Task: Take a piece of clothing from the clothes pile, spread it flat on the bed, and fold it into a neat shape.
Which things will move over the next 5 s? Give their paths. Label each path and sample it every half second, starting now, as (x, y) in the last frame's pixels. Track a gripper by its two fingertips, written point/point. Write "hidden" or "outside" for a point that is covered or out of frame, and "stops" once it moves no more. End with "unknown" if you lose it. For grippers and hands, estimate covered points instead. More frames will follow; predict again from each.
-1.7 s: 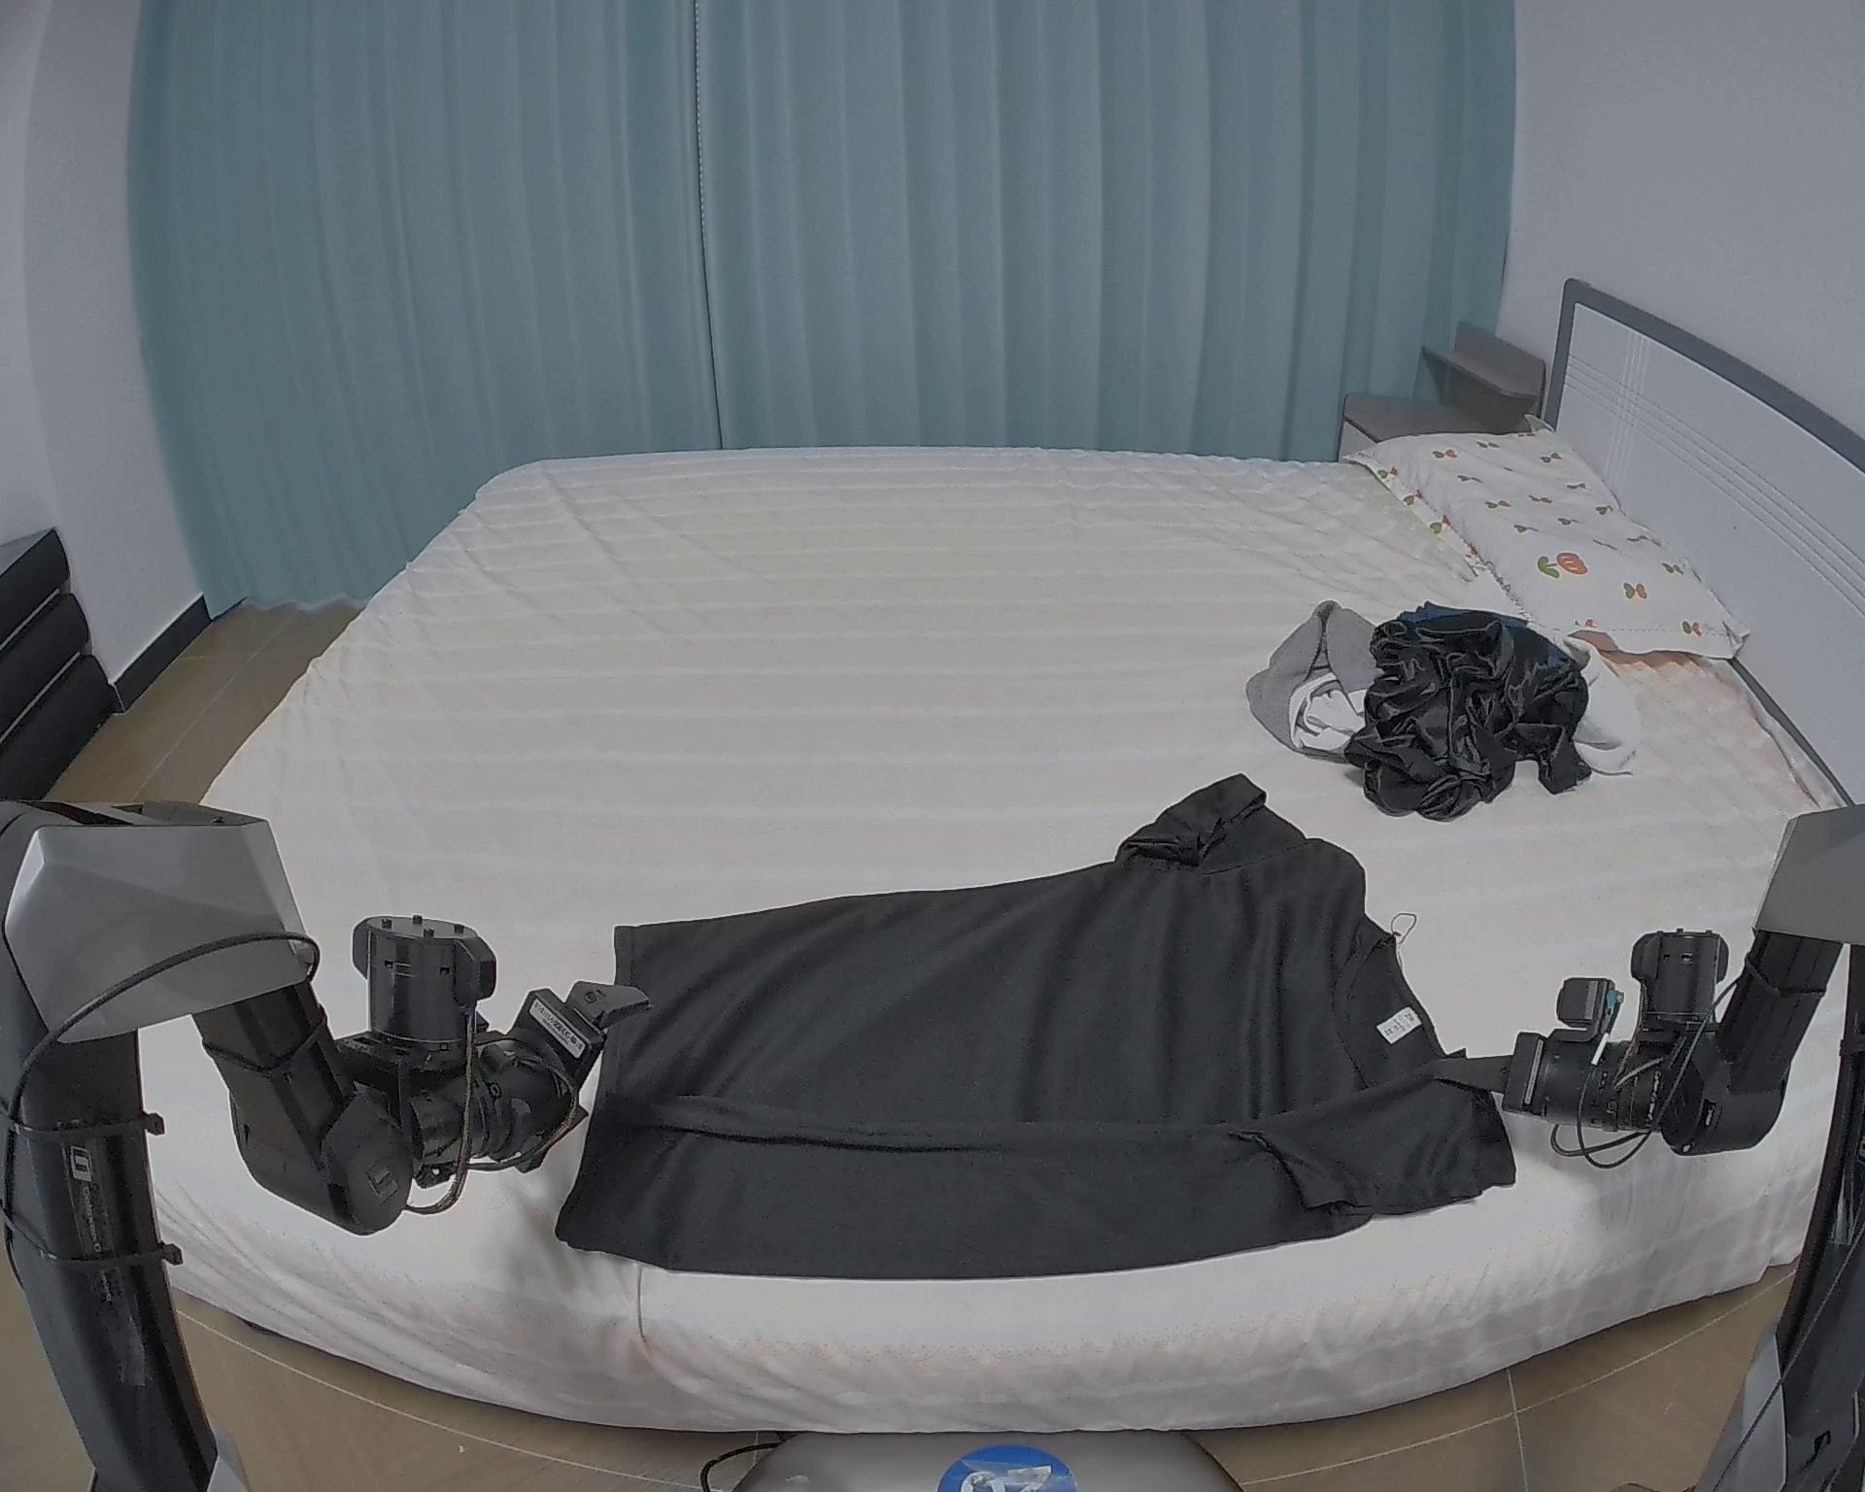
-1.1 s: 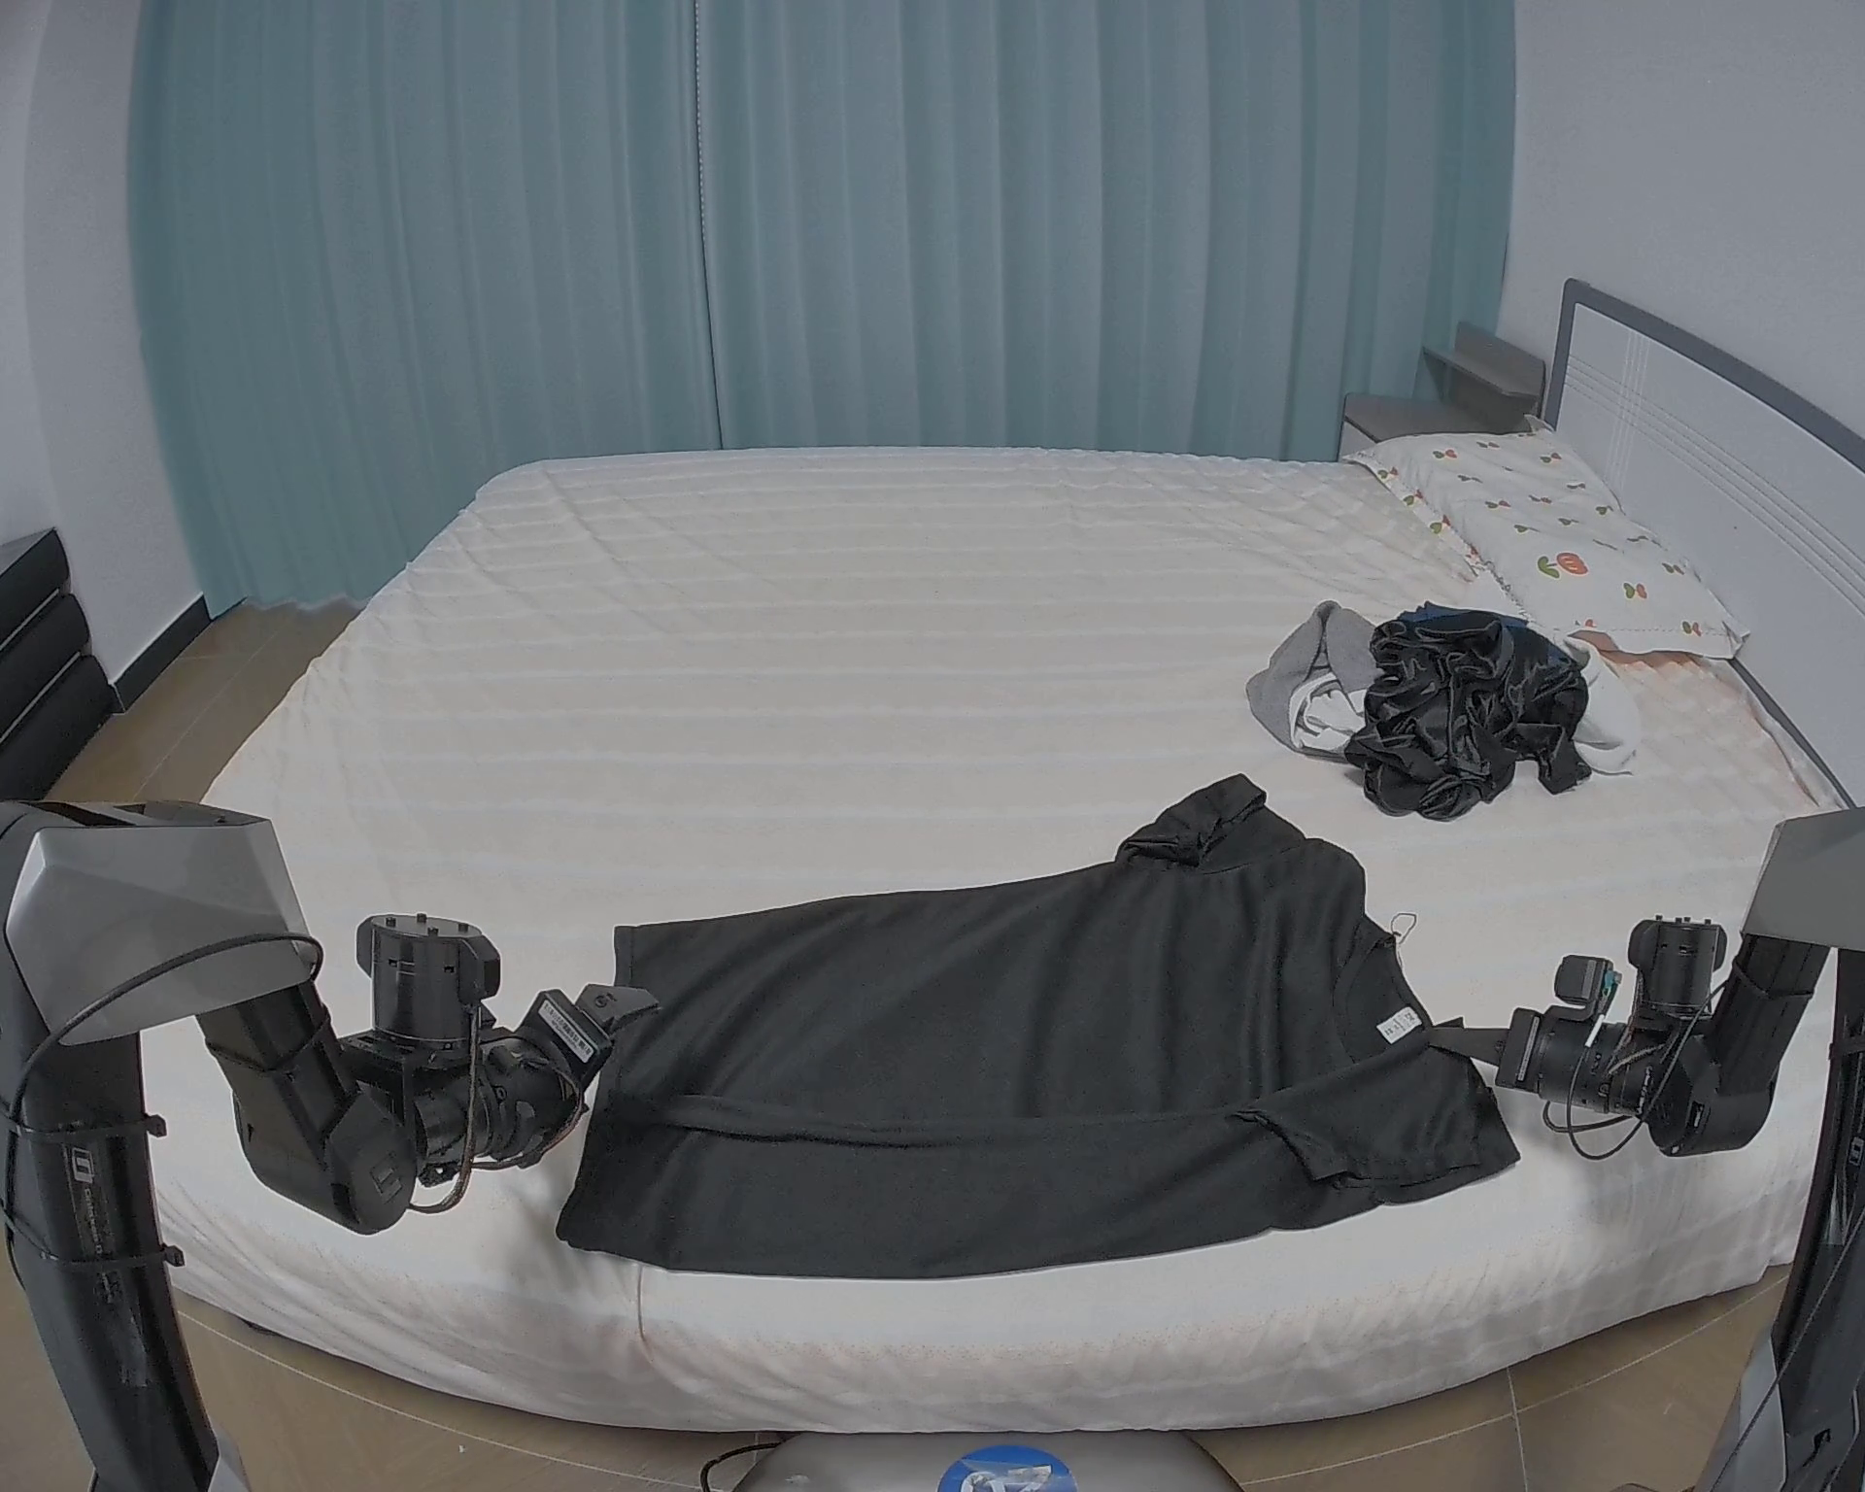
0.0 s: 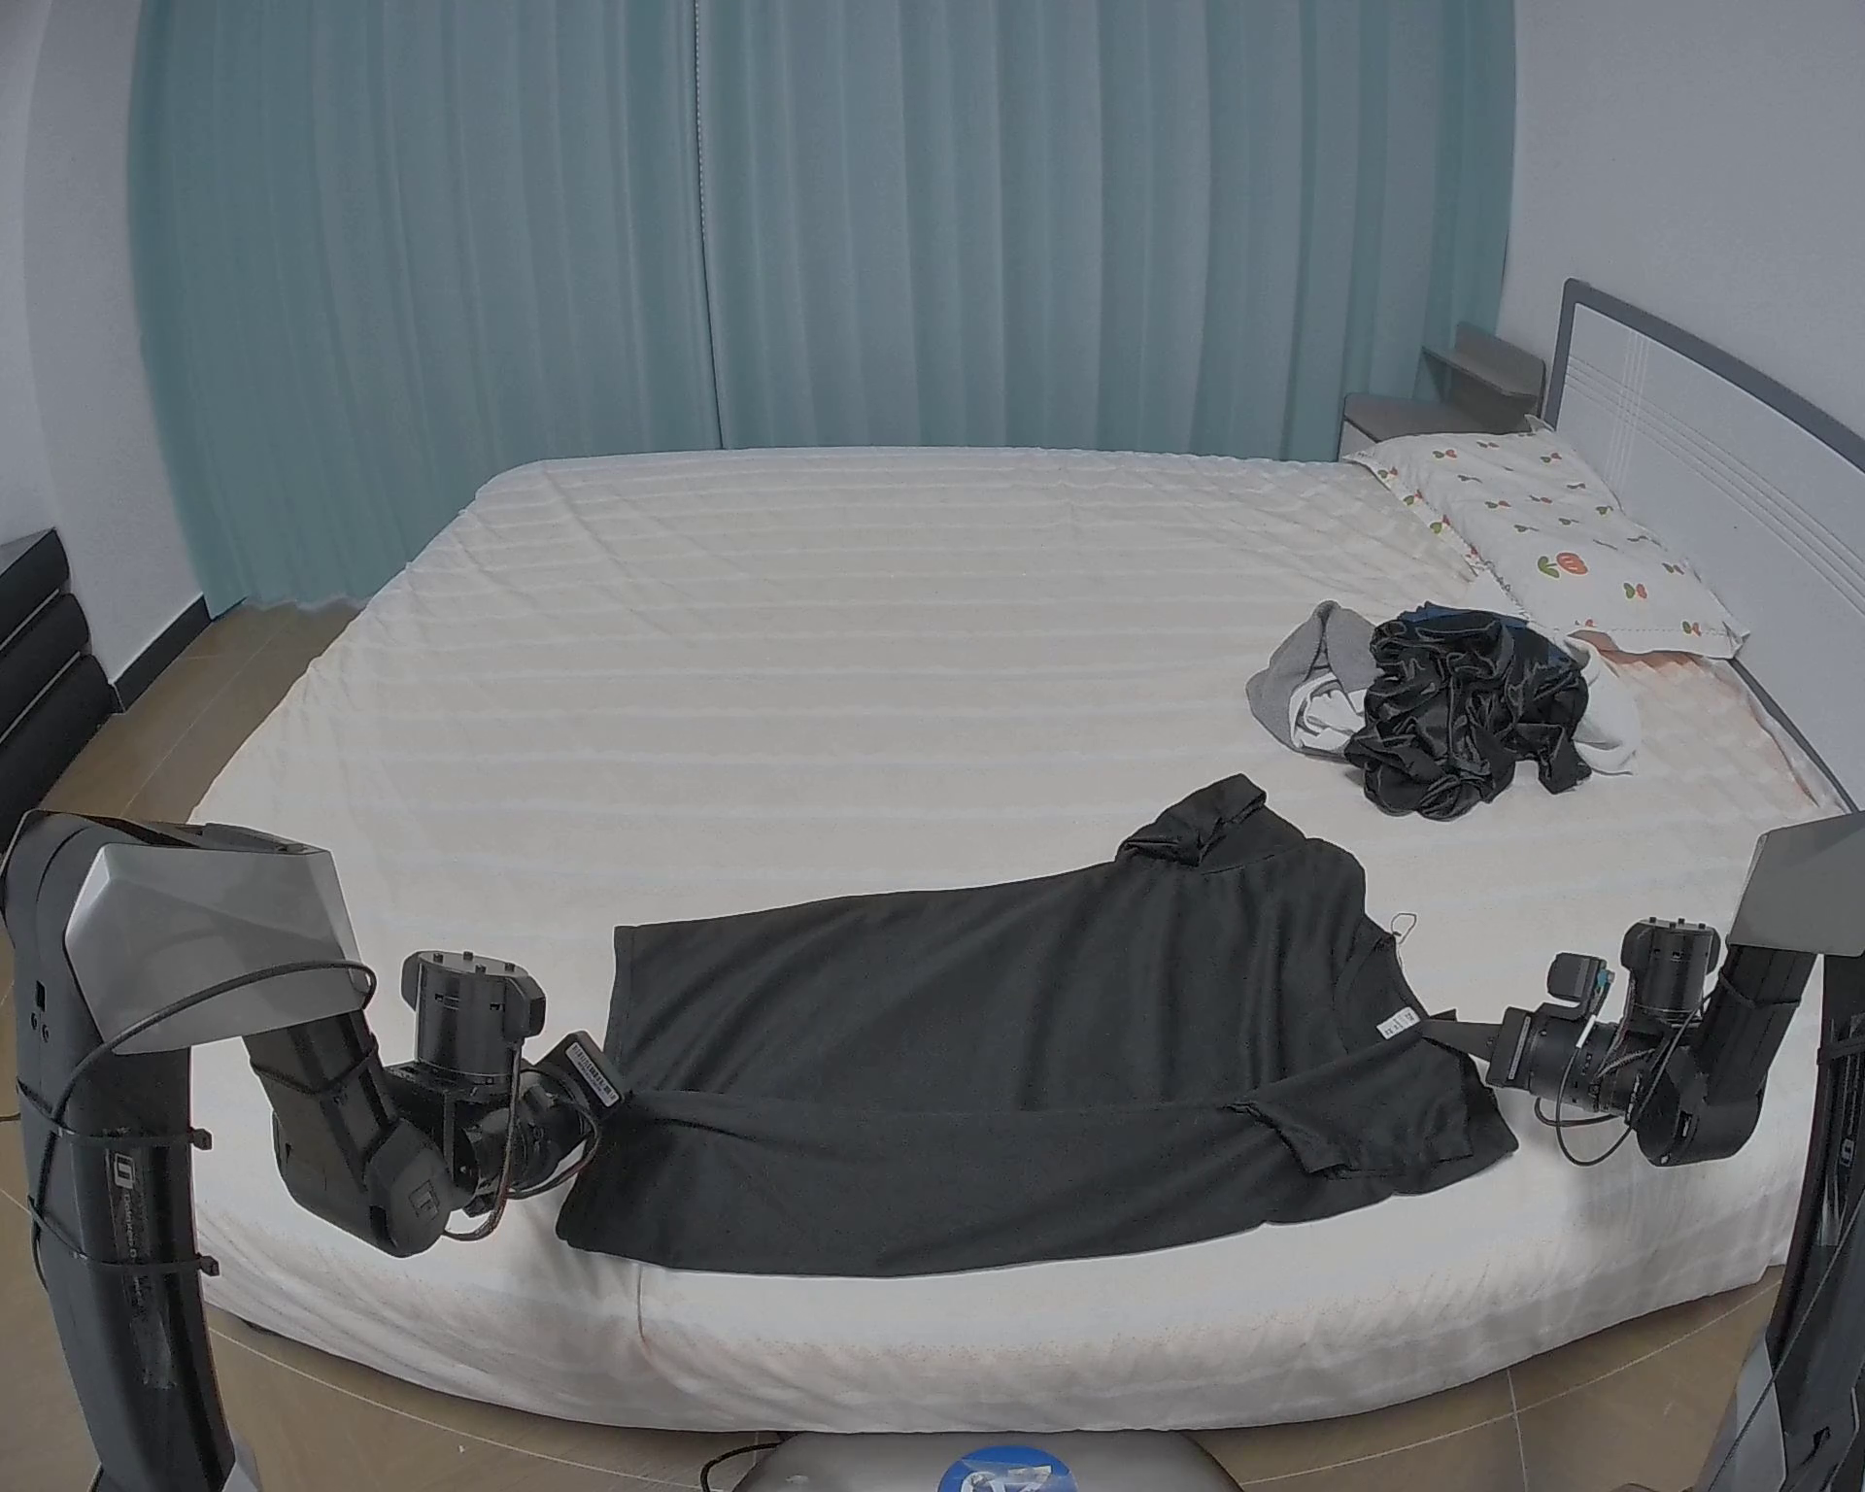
black T-shirt: (1061, 1058) (1056, 1055) (1052, 1052) (1052, 1052) (1050, 1051) (1042, 1051) (1037, 1068) (1035, 1096) stops
robot's left gripper: (600, 1086)/(605, 1082) (576, 1083)/(581, 1079) (571, 1081)/(575, 1076) (542, 1127)/(619, 1044) (544, 1122)/(615, 1026) (549, 1116)/(619, 1018) (553, 1064)/(613, 956) (546, 1014)/(617, 921) (587, 974)/(673, 911) (593, 994)/(678, 933) (613, 950)/(618, 946)
robot's right gripper: (1435, 1012)/(1438, 1013) (1430, 991)/(1433, 992) (1416, 999)/(1419, 1000) (1388, 991)/(1442, 1008) (1431, 942)/(1475, 981) (1429, 947)/(1473, 986) (1420, 955)/(1466, 992) (1412, 969)/(1457, 1006) (1407, 971)/(1453, 1007) (1402, 966)/(1448, 1002) (1382, 934)/(1430, 968)

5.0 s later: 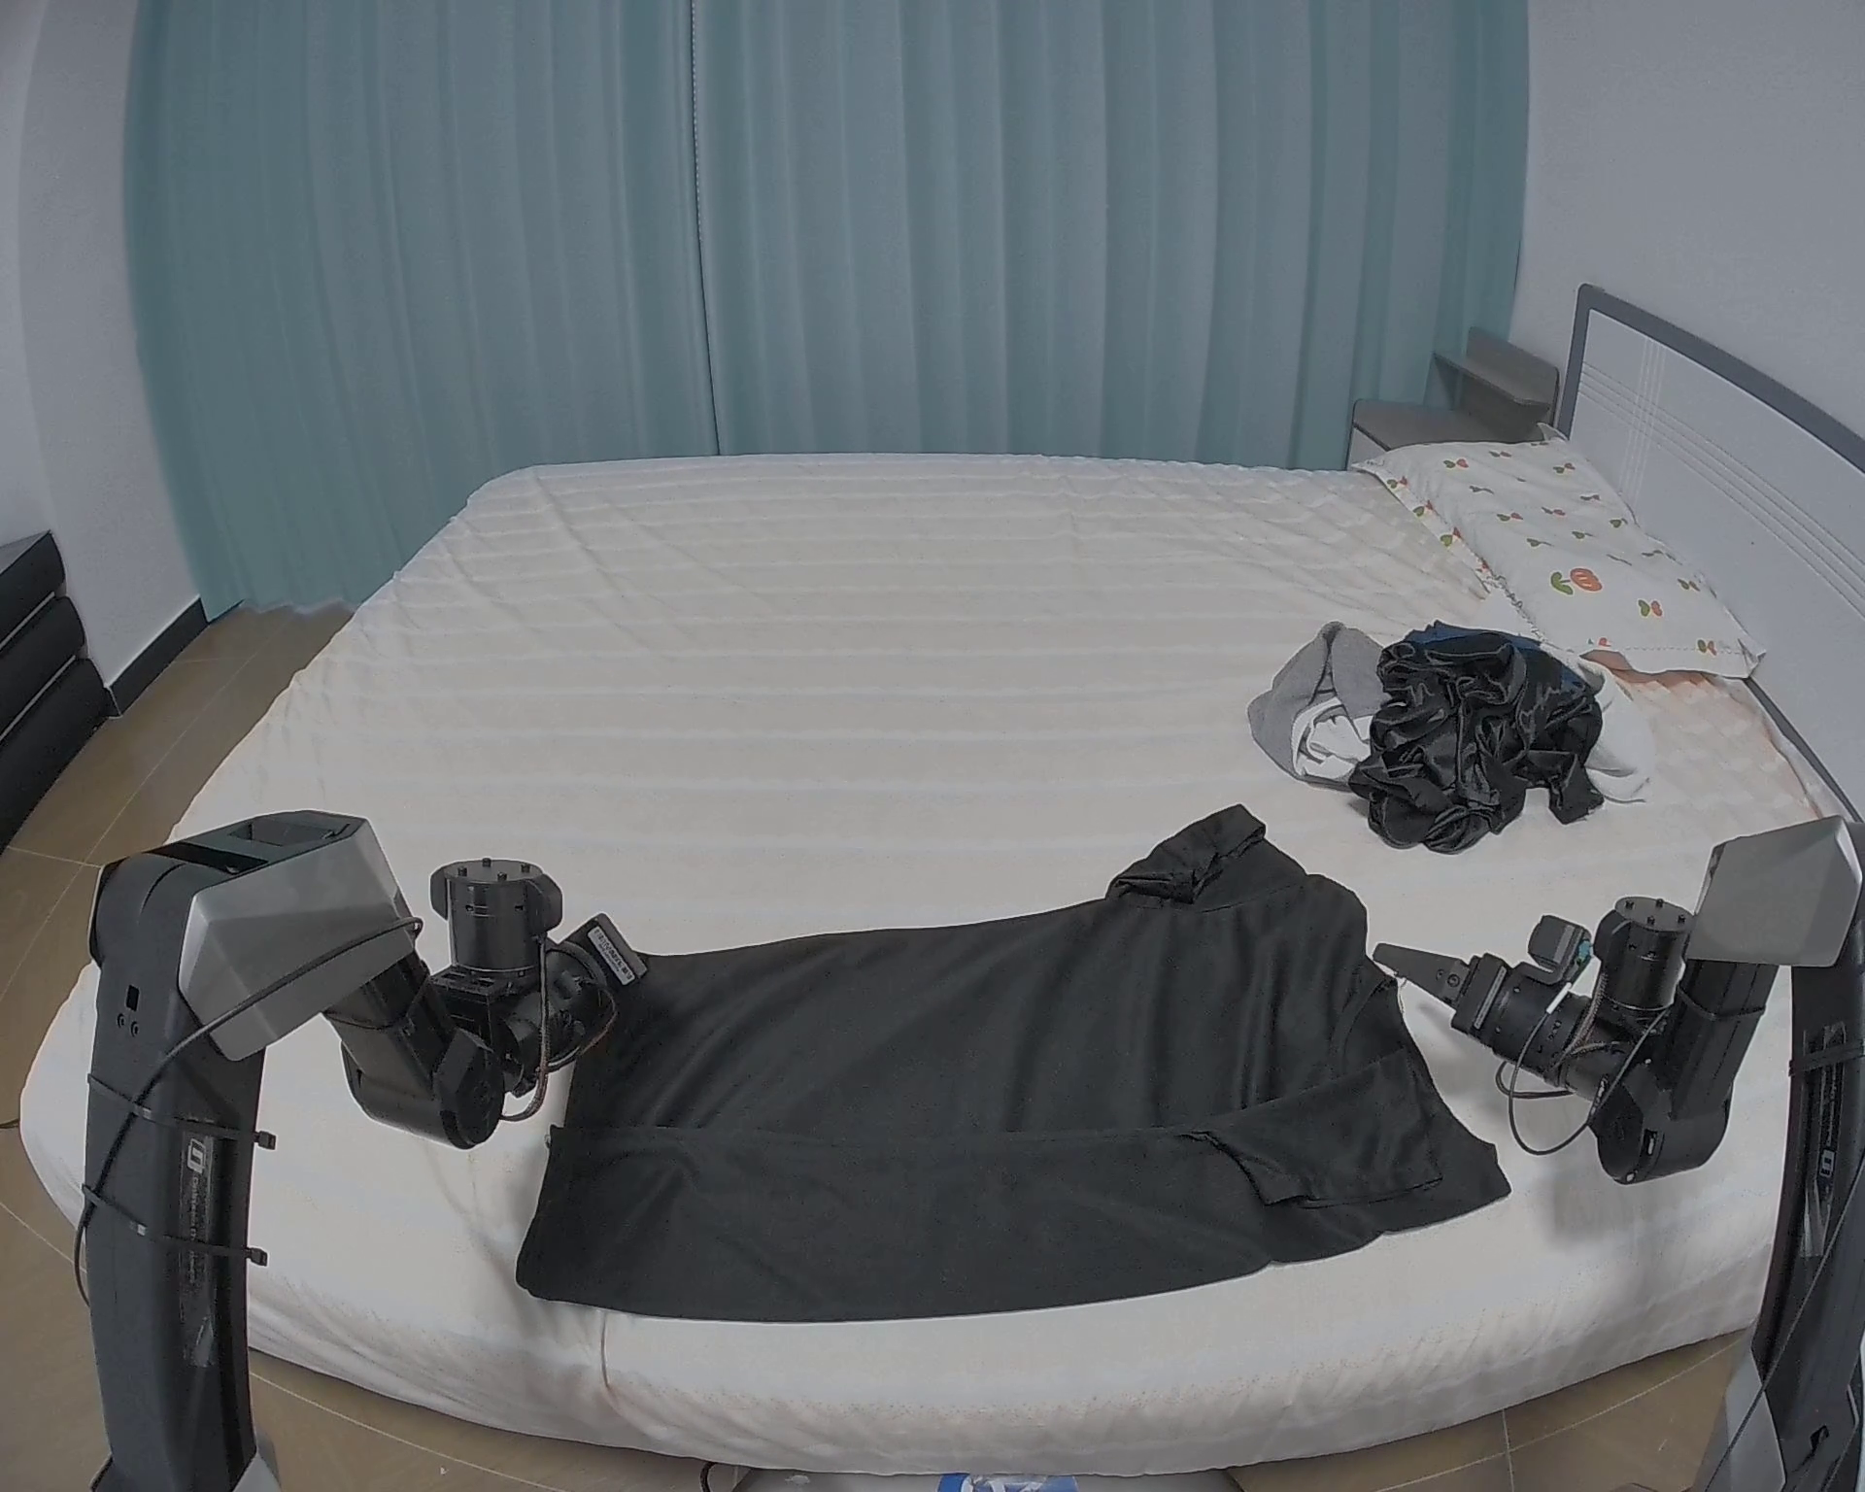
black T-shirt: (1035, 1099) (1027, 1094) (1026, 1093) (1026, 1093) (1026, 1090) (1021, 1082) (1012, 1074) stops
robot's left gripper: (613, 950)/(618, 946) (589, 935)/(593, 931) (584, 936)/(588, 932) (583, 938)/(587, 934) (580, 938)/(584, 934) (573, 927)/(577, 923) (563, 908)/(567, 903) (551, 895)/(555, 890) stops
robot's right gripper: (1382, 934)/(1430, 968) (1334, 849)/(1392, 895) (1288, 833)/(1358, 881) (1266, 828)/(1336, 874) (1308, 852)/(1312, 855) (1343, 817)/(1346, 820) (1357, 802)/(1361, 805) (1377, 797)/(1379, 800) (1376, 815)/(1378, 818) stops

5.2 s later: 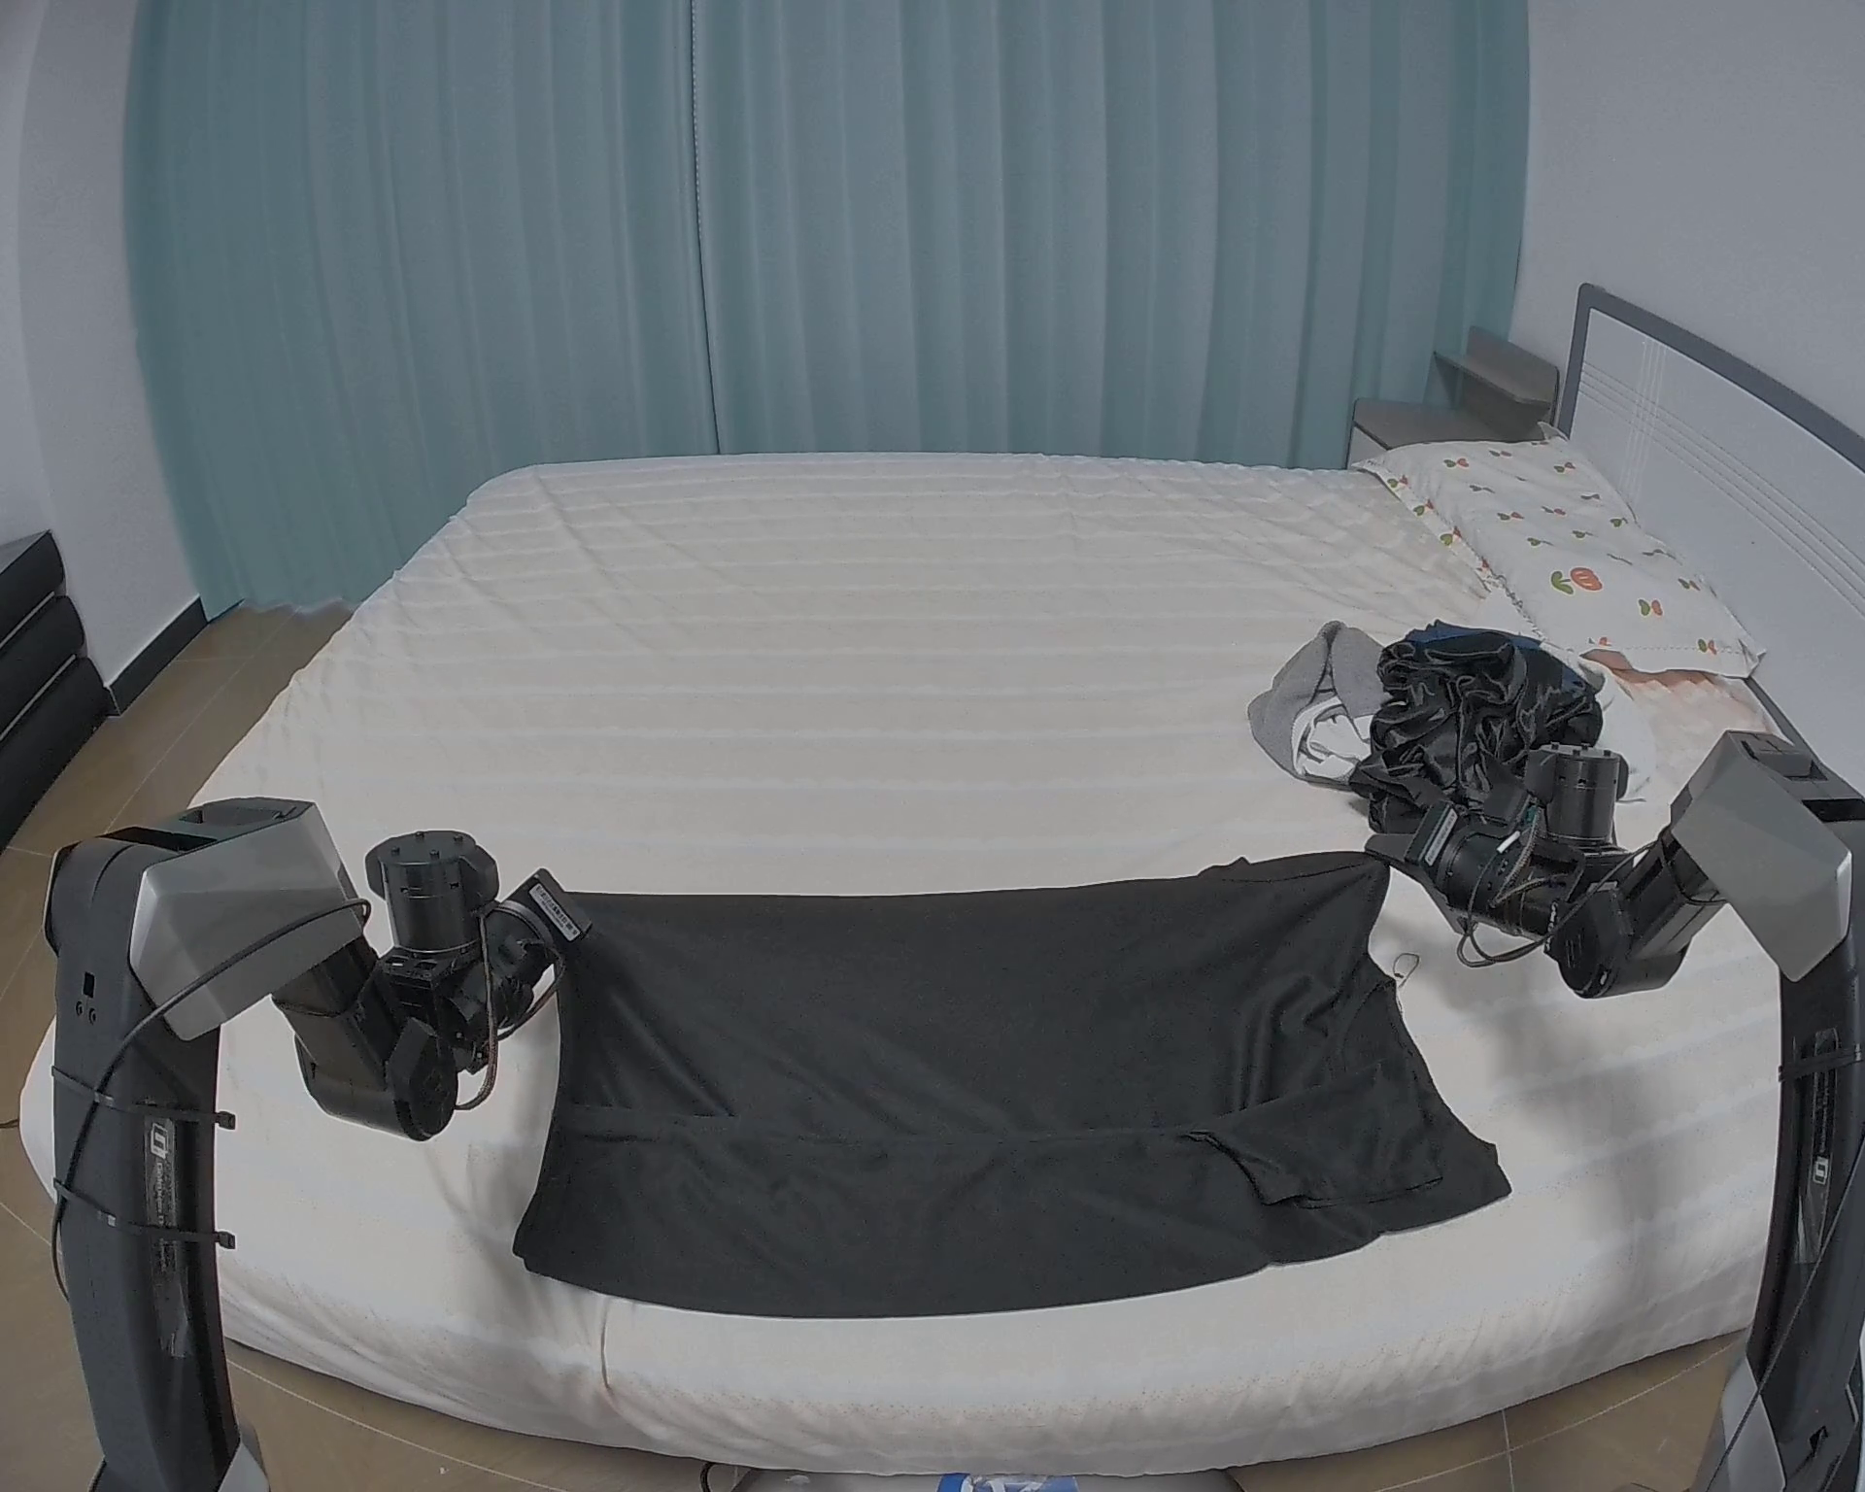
black T-shirt: (1005, 1075) (1007, 1104) (1009, 1125) (1011, 1131) stops
robot's left gripper: (554, 902)/(559, 899) (540, 937)/(546, 934) (543, 1029)/(549, 1027) (547, 1074)/(553, 1073) (552, 1078)/(558, 1076) (488, 1078)/(588, 1034) (492, 1016)/(570, 939) (564, 1019)/(629, 927) (553, 1035)/(621, 948) (549, 1039)/(617, 954) (568, 1029)/(602, 987)
robot's right gripper: (1382, 837)/(1385, 840) (1400, 903)/(1403, 906) (1406, 1013)/(1410, 1015) (1412, 1039)/(1416, 1041) (1390, 1040)/(1436, 1060) (1400, 966)/(1462, 1018) (1423, 909)/(1475, 981) (1404, 917)/(1452, 991) (1400, 930)/(1449, 1002) (1400, 934)/(1449, 1006) (1373, 921)/(1424, 991)

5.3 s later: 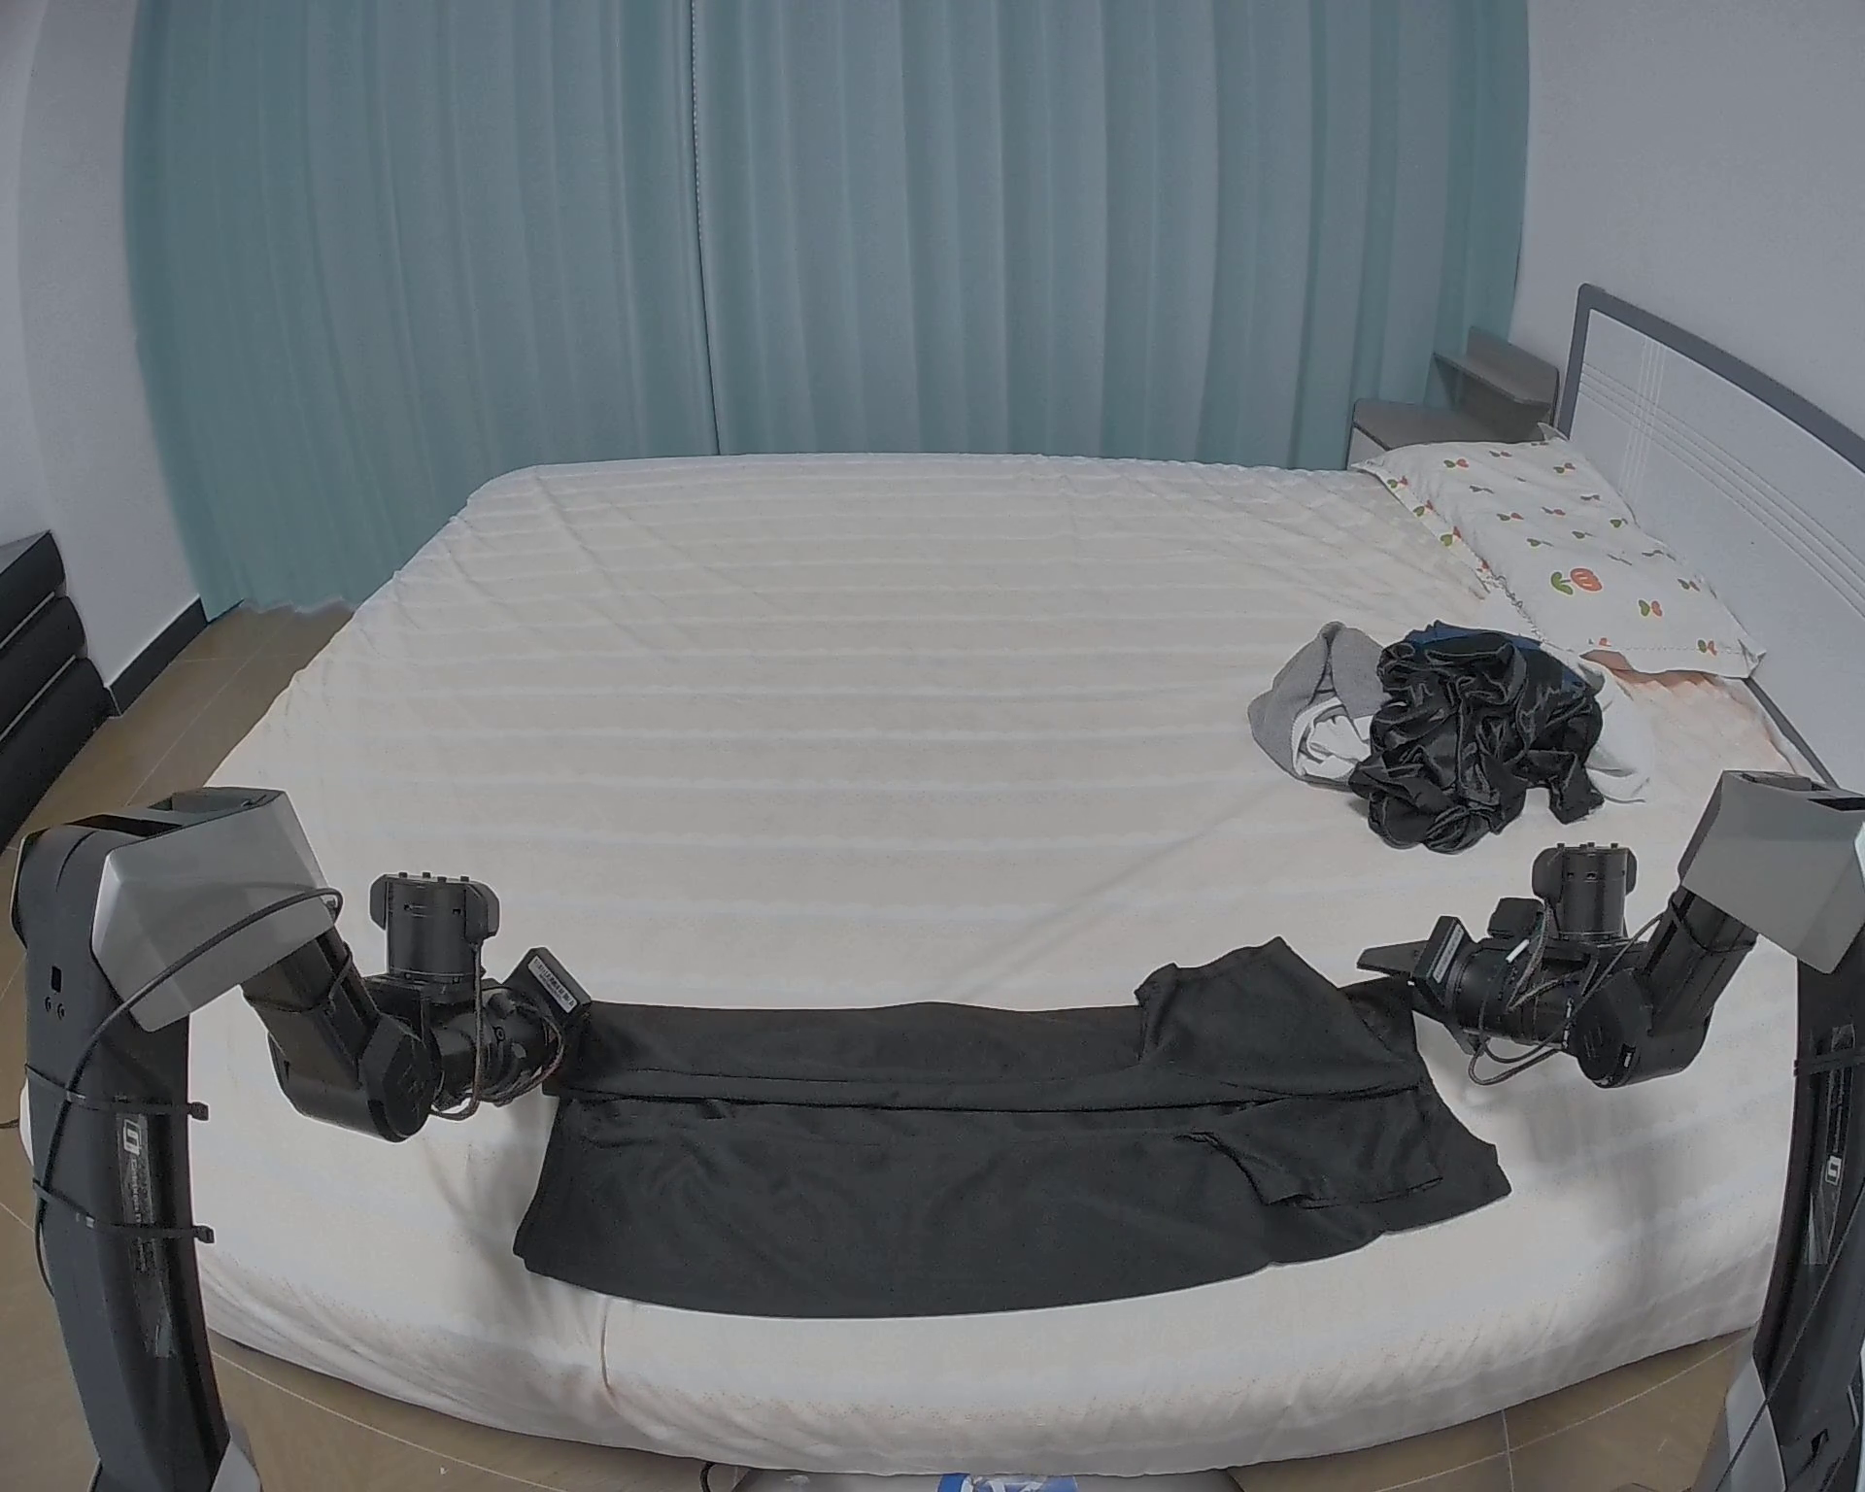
robot's left gripper: (577, 1012)/(581, 1007) (576, 1005)/(580, 1001) (570, 1022)/(584, 1005) (534, 1059)/(598, 971) (530, 1058)/(592, 969) (530, 1059)/(593, 971) (530, 1060)/(592, 971) (530, 1059)/(592, 971) (520, 1059)/(580, 967) stops
robot's right gripper: (1374, 956)/(1390, 975) (1404, 959)/(1407, 963) (1395, 961)/(1414, 986) (1338, 897)/(1395, 962) (1298, 957)/(1363, 1005) (1345, 1004)/(1348, 1006) (1385, 1046)/(1388, 1047) (1378, 1039)/(1414, 1051) (1351, 956)/(1415, 1035) (1288, 1044)/(1361, 1136) (1291, 1027)/(1363, 1118)

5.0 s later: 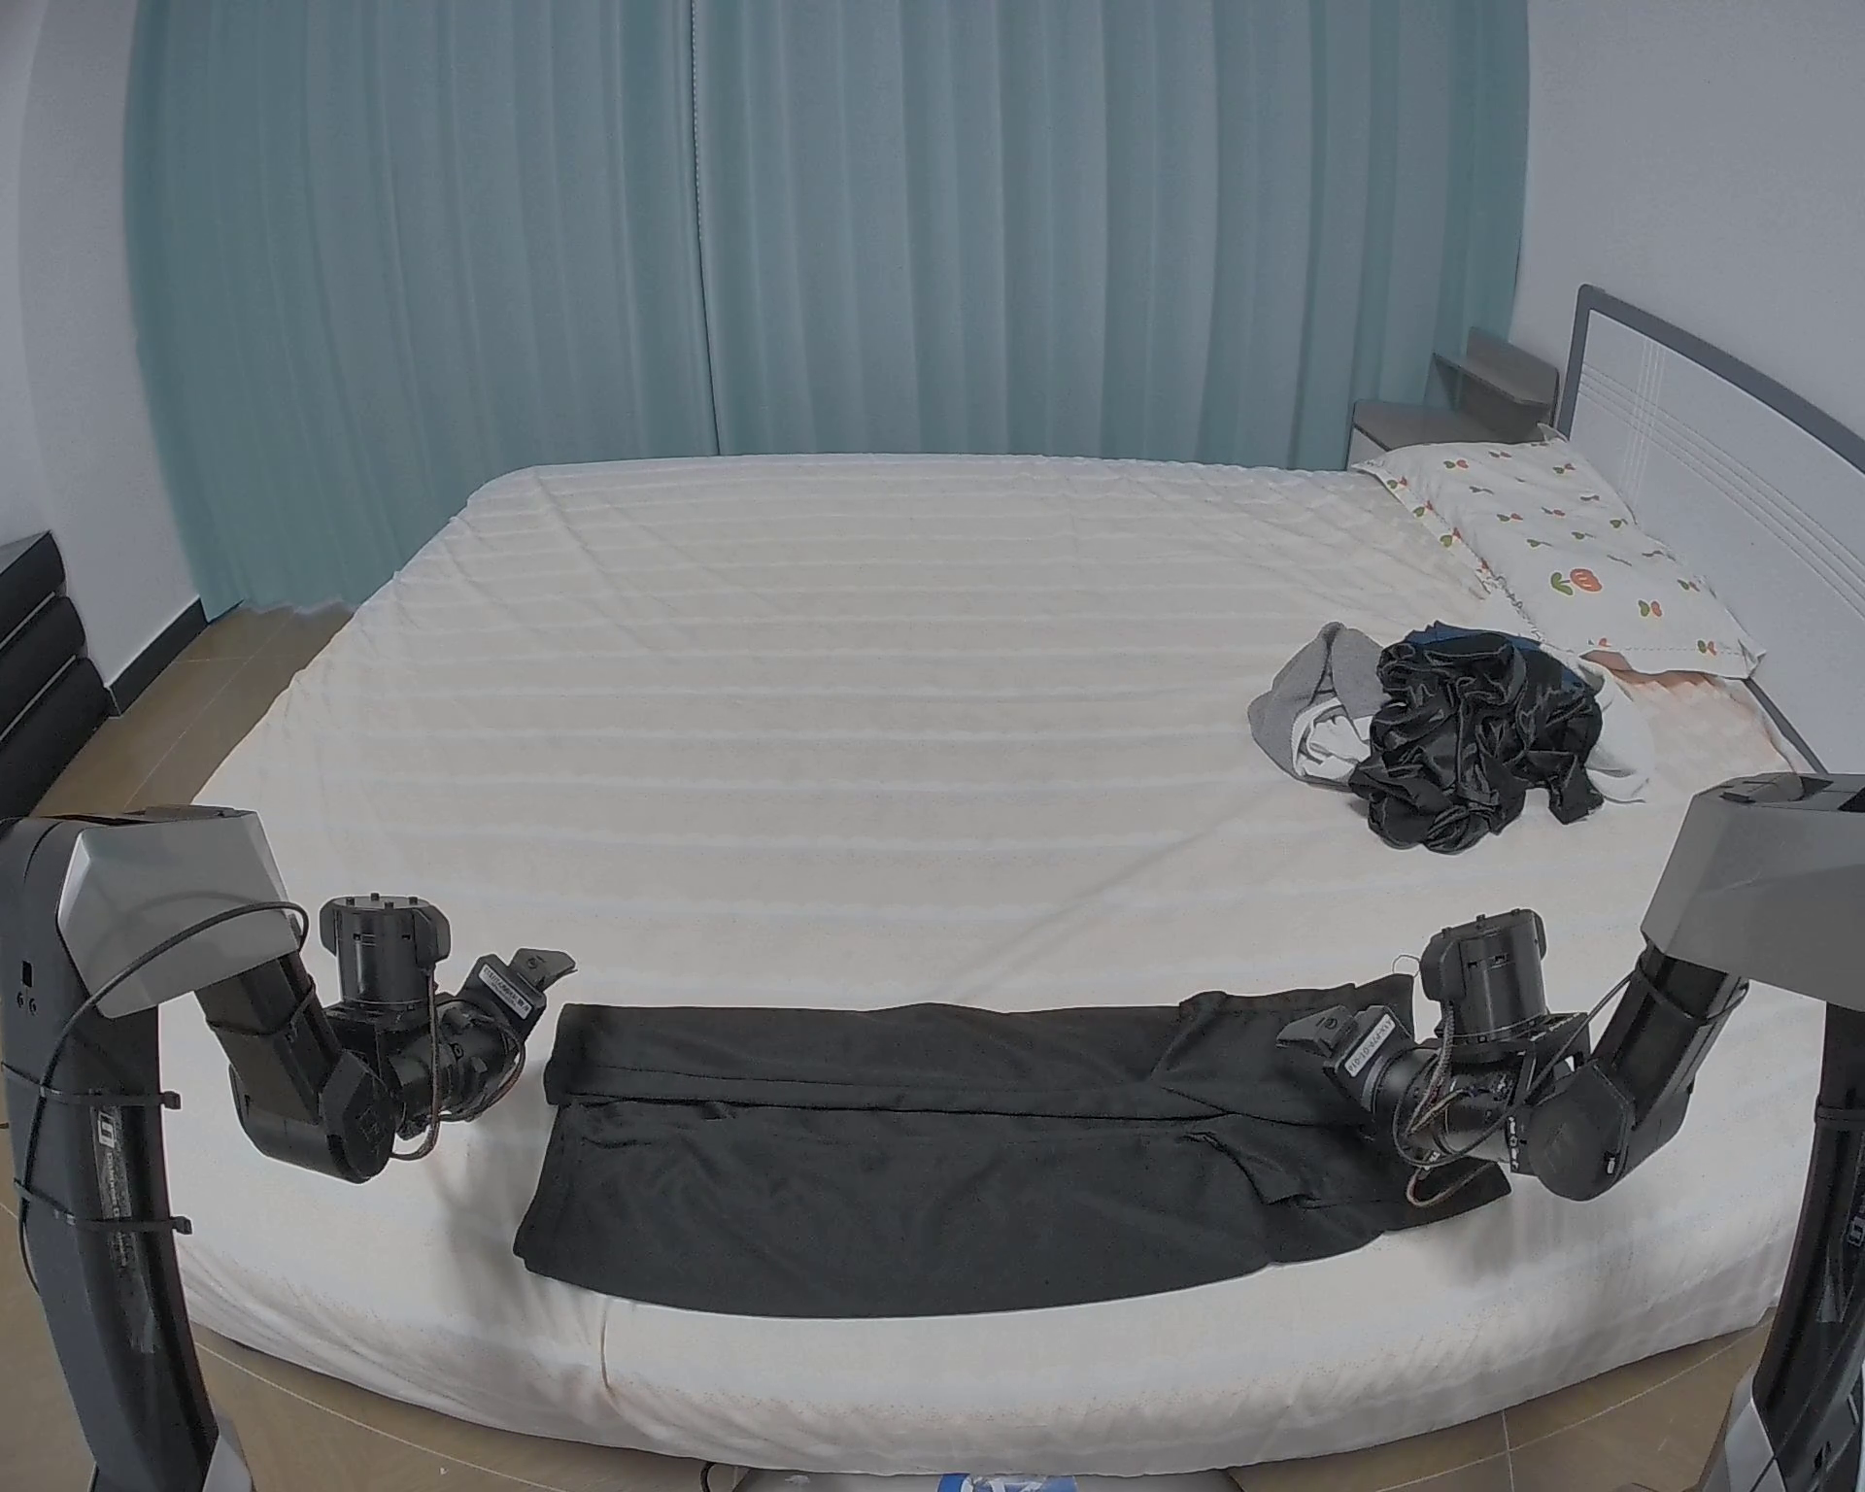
robot's left gripper: (510, 1055)/(568, 962) (504, 1082)/(578, 996) (526, 1102)/(610, 1024) (554, 1067)/(562, 1060) (547, 1002)/(551, 997) (538, 960)/(542, 955) (547, 1054)/(552, 1051) (557, 1095)/(563, 1092) (544, 1123)/(551, 1120) (472, 1131)/(587, 1081) (514, 1036)/(606, 955)
robot's right gripper: (1291, 1027)/(1363, 1118) (1334, 1062)/(1338, 1067) (1331, 1047)/(1336, 1052) (1330, 1047)/(1334, 1052) (1343, 966)/(1346, 971) (1363, 927)/(1367, 932) (1372, 1024)/(1377, 1028) (1372, 1051)/(1377, 1055) (1382, 1056)/(1386, 1059) (1367, 1005)/(1451, 1077) (1401, 908)/(1473, 988)

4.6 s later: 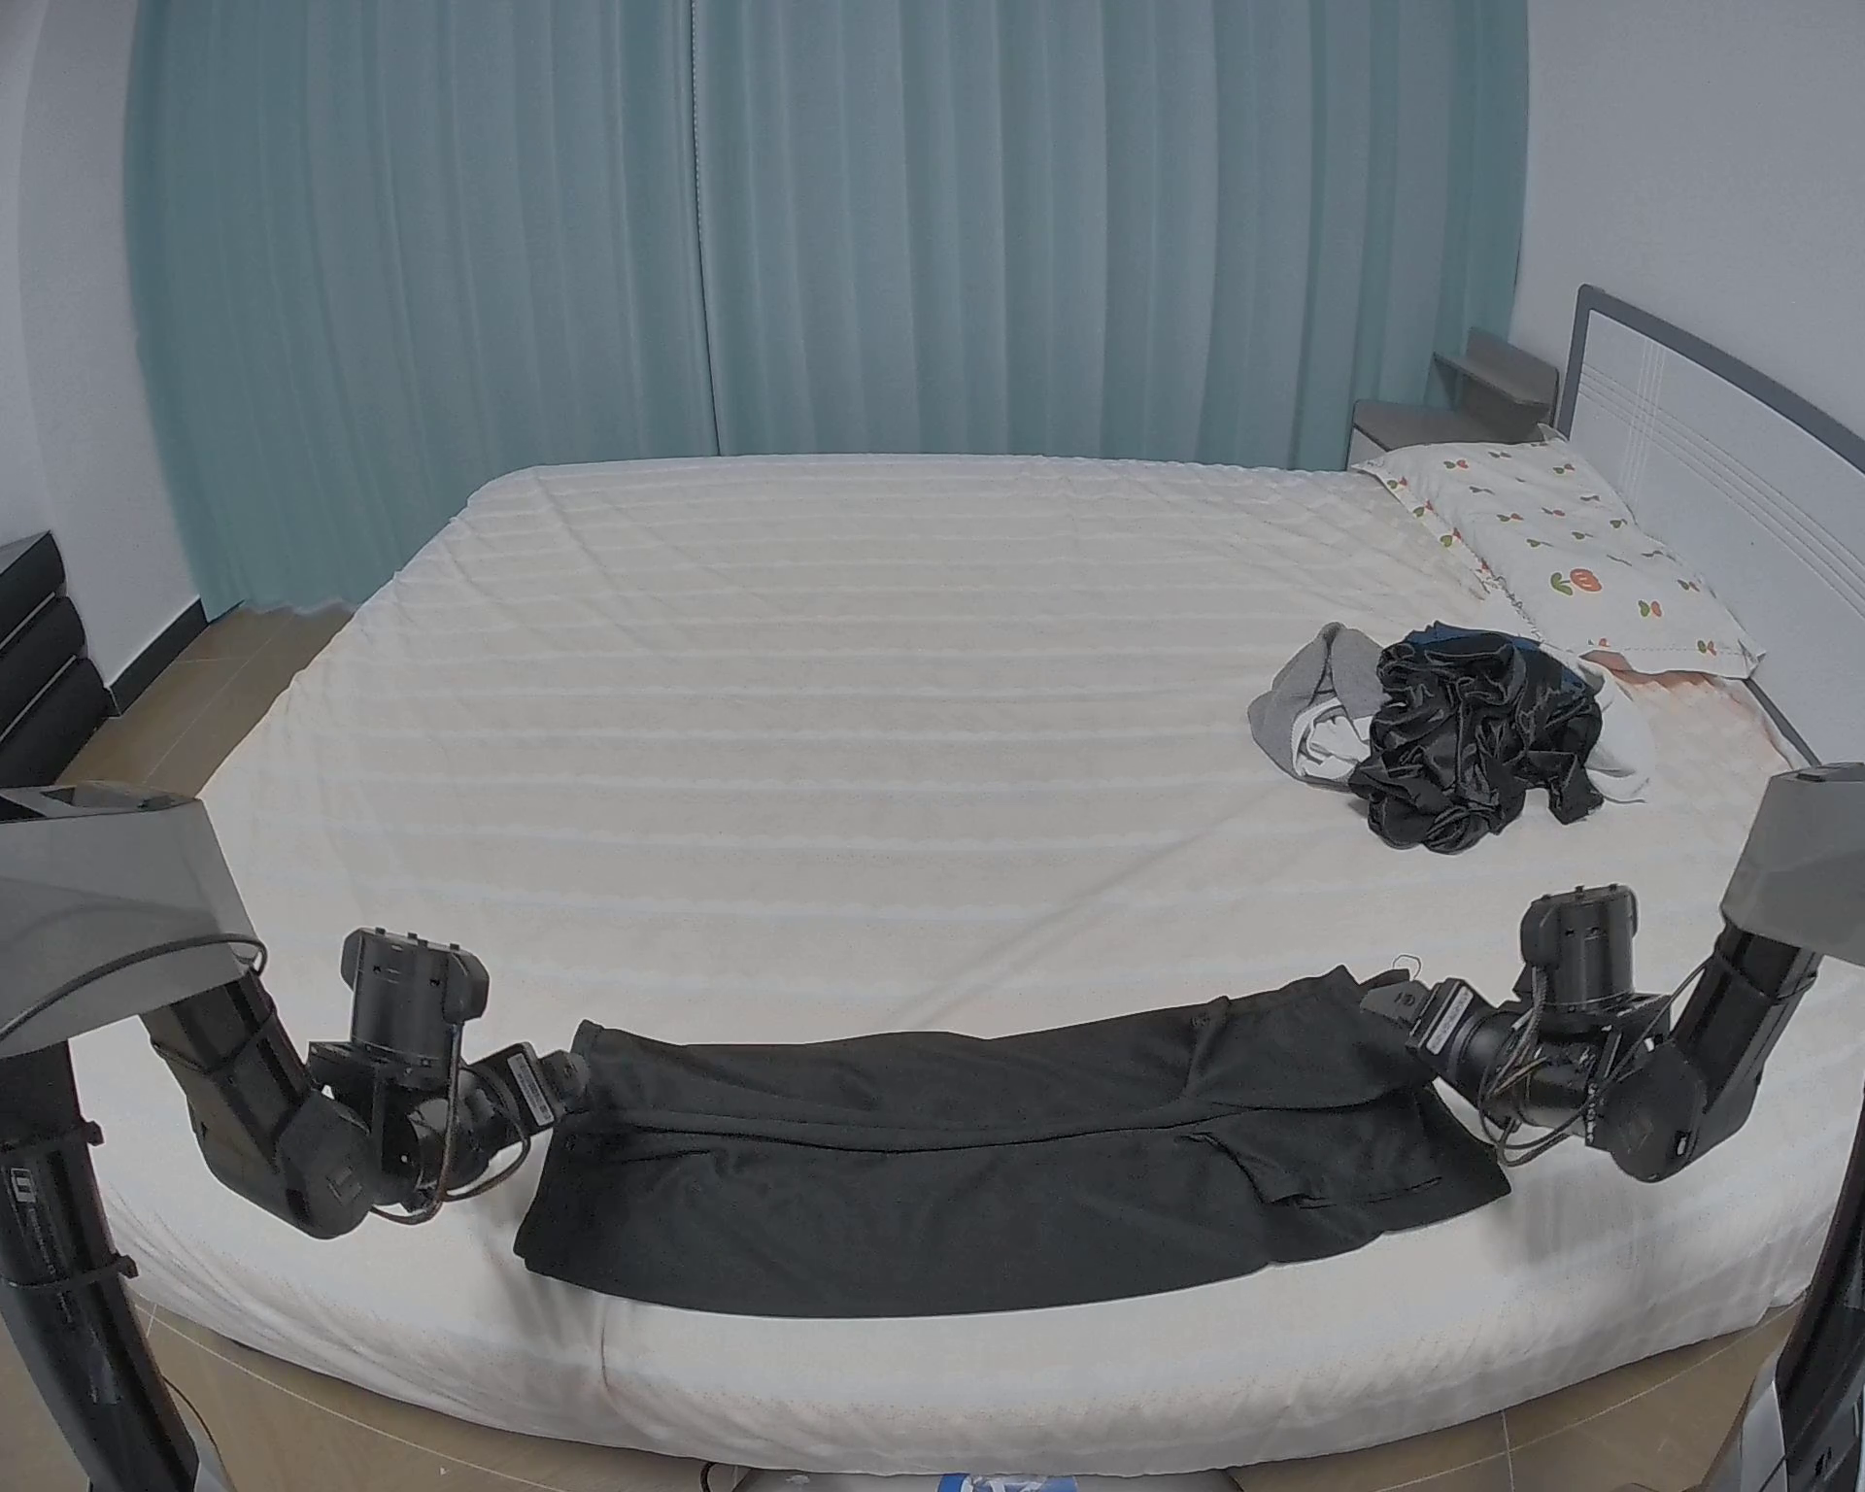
black T-shirt: (1008, 1154) (1008, 1154) (1008, 1154) (1008, 1154) (1008, 1152) (1011, 1151) (1011, 1147) (1011, 1142) (1014, 1104) stops
robot's left gripper: (460, 1107)/(574, 1052) (526, 1034)/(617, 955) (583, 1025)/(601, 1008) (574, 1036)/(578, 1031) (571, 1041)/(575, 1037) (564, 1041)/(568, 1036) (514, 1081)/(590, 996) (522, 1107)/(610, 1032) (525, 1159)/(625, 1103) (551, 1173)/(557, 1170) (522, 1180)/(547, 1171)
robot's right gripper: (1389, 976)/(1470, 1051) (1395, 909)/(1464, 989) (1386, 934)/(1449, 1012) (1371, 934)/(1432, 1009) (1408, 977)/(1411, 981) (1426, 954)/(1429, 958) (1418, 918)/(1467, 995) (1433, 934)/(1478, 1016) (1430, 938)/(1476, 1020) (1428, 941)/(1475, 1022) (1414, 928)/(1467, 1010)

